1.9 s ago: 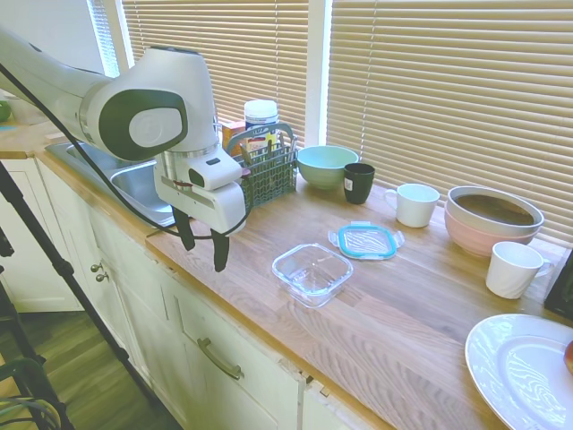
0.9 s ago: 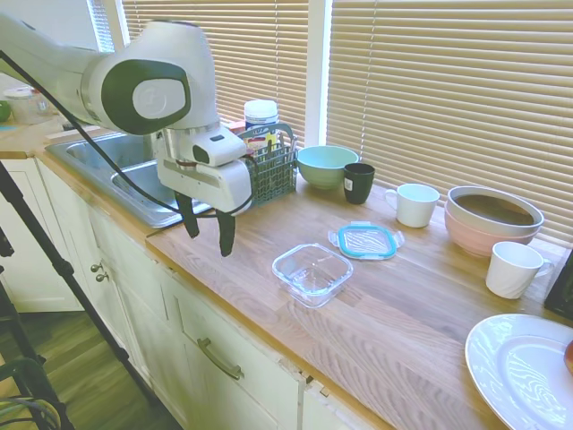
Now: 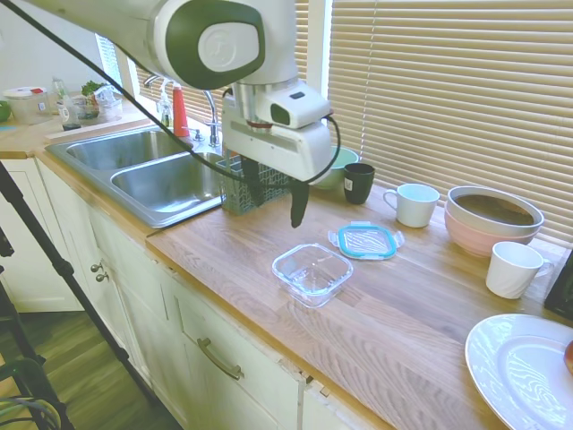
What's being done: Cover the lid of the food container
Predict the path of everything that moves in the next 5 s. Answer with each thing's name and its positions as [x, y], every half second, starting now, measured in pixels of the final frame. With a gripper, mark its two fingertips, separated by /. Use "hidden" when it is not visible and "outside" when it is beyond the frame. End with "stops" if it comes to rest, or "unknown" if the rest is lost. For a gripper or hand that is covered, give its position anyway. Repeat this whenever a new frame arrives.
gripper: [302, 217]/[269, 199] [335, 199]/[304, 180] [359, 204]/[330, 182] [362, 224]/[340, 199] [368, 239]/[349, 212] [368, 252]/[352, 224] [370, 259]/[356, 230] [368, 264]/[356, 235] [374, 264]/[361, 234] [374, 257]/[362, 228] [375, 257]/[363, 229]

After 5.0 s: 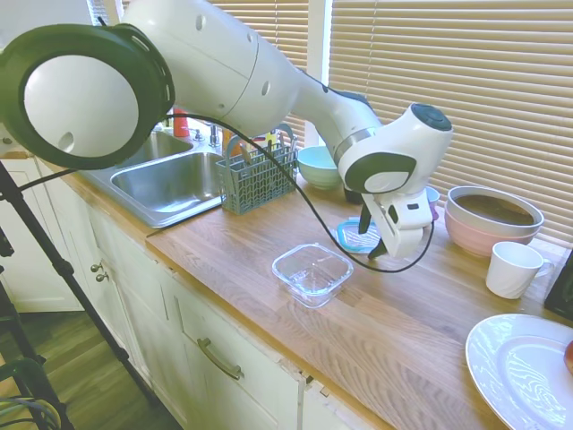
clear lid with blue rim: [367, 235] [365, 230] [364, 230] [365, 232] [372, 229] [388, 227] [406, 231] [415, 238] [392, 256] [366, 257] [349, 246]
gripper: [375, 257]/[363, 229] [371, 250]/[366, 237] [369, 244]/[368, 242] [375, 244]/[375, 244] [385, 232]/[385, 232] [398, 218]/[398, 218] [417, 208]/[417, 208] [426, 204]/[426, 204] [397, 221]/[397, 221] [368, 220]/[368, 220] [350, 206]/[350, 206]

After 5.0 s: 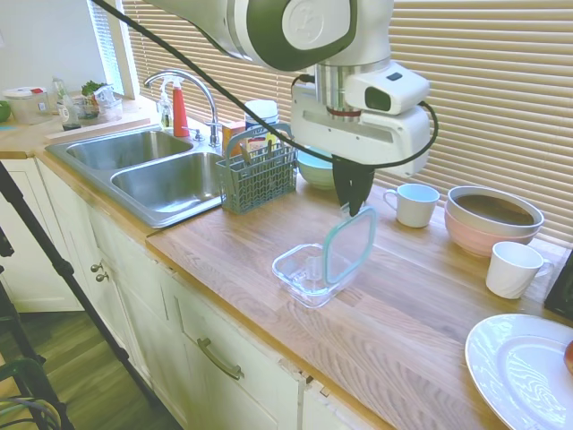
clear lid with blue rim: [349, 246] [333, 240] [324, 245] [317, 256] [314, 256] [313, 258] [318, 262] [325, 264] stops
clear glass food container: [312, 274] [312, 274] [312, 274] [313, 275] [312, 274] [313, 273] [317, 273] [324, 272] stops
gripper: [350, 206]/[350, 206] [330, 197]/[330, 197] [312, 203]/[312, 203] [297, 218]/[297, 218] [292, 219]/[292, 219] [286, 226]/[286, 226] [289, 234]/[289, 234] [296, 239]/[296, 239] [299, 240]/[299, 240] [302, 224]/[289, 222] [274, 242]/[250, 230]

